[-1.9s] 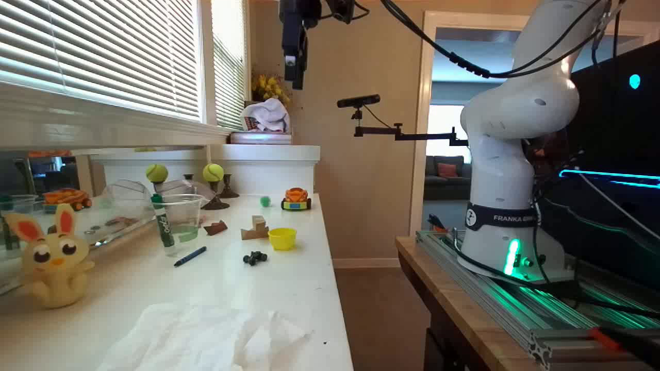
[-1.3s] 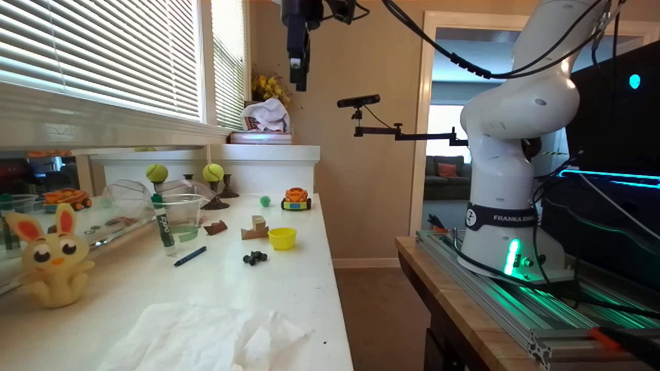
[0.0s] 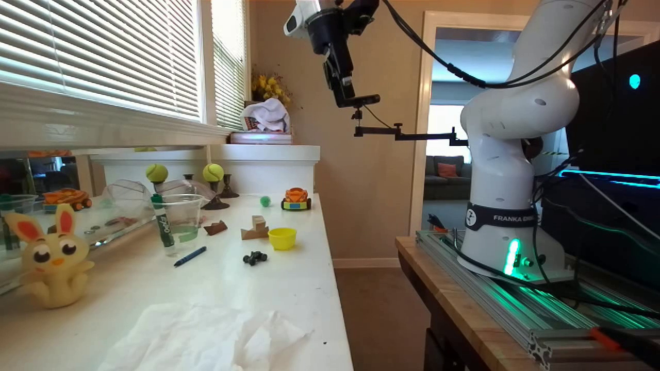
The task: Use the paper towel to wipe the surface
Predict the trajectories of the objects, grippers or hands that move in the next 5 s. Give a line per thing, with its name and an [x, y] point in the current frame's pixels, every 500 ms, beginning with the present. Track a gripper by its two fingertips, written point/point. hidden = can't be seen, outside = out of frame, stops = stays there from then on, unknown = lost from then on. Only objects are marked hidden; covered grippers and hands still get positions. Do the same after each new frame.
gripper: [341, 105]/[349, 99] [341, 105]/[349, 99] [341, 105]/[349, 99] [326, 112]/[334, 106] [294, 121]/[304, 119] [294, 121]/[304, 119] [271, 136]/[279, 135] [251, 156]/[242, 154] [248, 162]/[237, 162] [232, 204]/[221, 213] [223, 244]/[203, 268]

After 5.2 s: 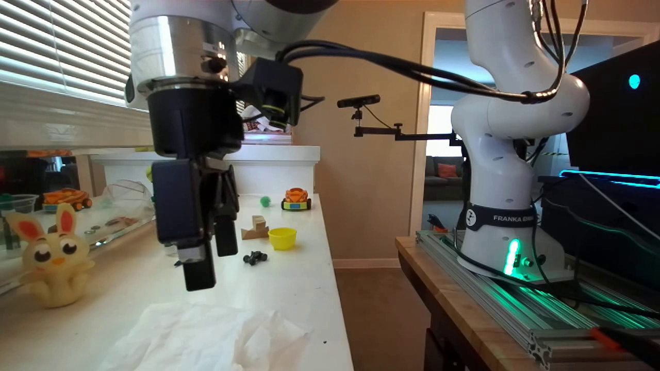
white paper towel: [198, 348] [198, 348] [198, 348] [198, 348] [198, 348] [192, 342] [196, 311] [208, 313] [178, 330] [126, 345] [123, 320]
gripper: [227, 254]/[203, 285] [228, 259]/[200, 291] [220, 295]/[171, 342] [226, 315]/[179, 367] [217, 336]/[197, 359] [206, 338]/[205, 338] [209, 278]/[209, 278] [238, 288]/[238, 288] [195, 330]/[195, 331] [133, 365]/[132, 366] [154, 269]/[154, 270]

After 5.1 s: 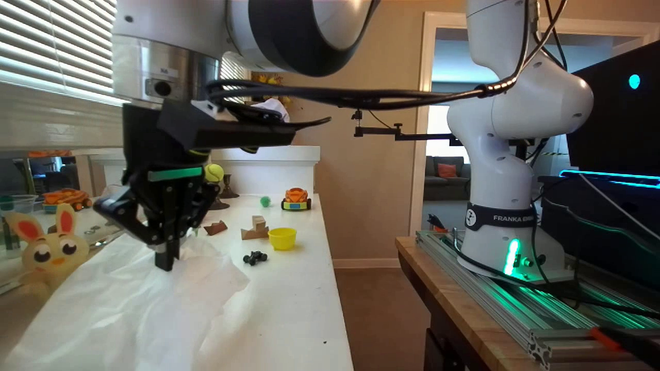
white paper towel: [124, 315] [203, 311] [194, 328] [176, 344] [123, 328] [91, 315] [142, 318] [193, 321] [211, 327] [200, 334] [191, 341]
gripper: [166, 265]/[166, 265] [223, 278]/[223, 278] [216, 312]/[216, 313] [184, 347]/[183, 347] [118, 359]/[117, 360] [111, 252]/[110, 252] [200, 244]/[199, 244] [232, 274]/[231, 274] [229, 311]/[228, 311] [207, 331]/[207, 331] [196, 320]/[176, 334]

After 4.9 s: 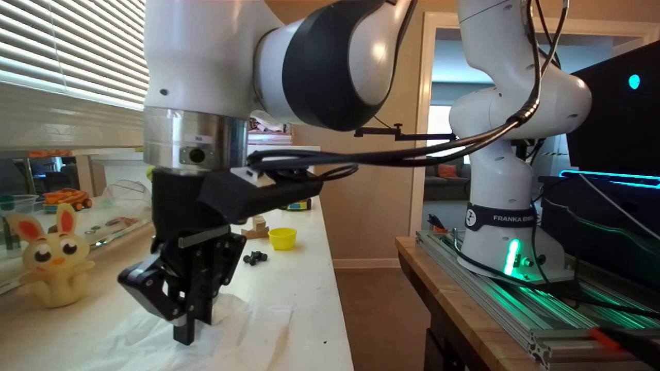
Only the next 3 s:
gripper: [199, 327]/[184, 338] [233, 210]/[185, 232] [262, 170]/[221, 186] [265, 173]/[231, 189] [260, 172]/[235, 187] [259, 170]/[242, 181] [261, 170]/[246, 182]

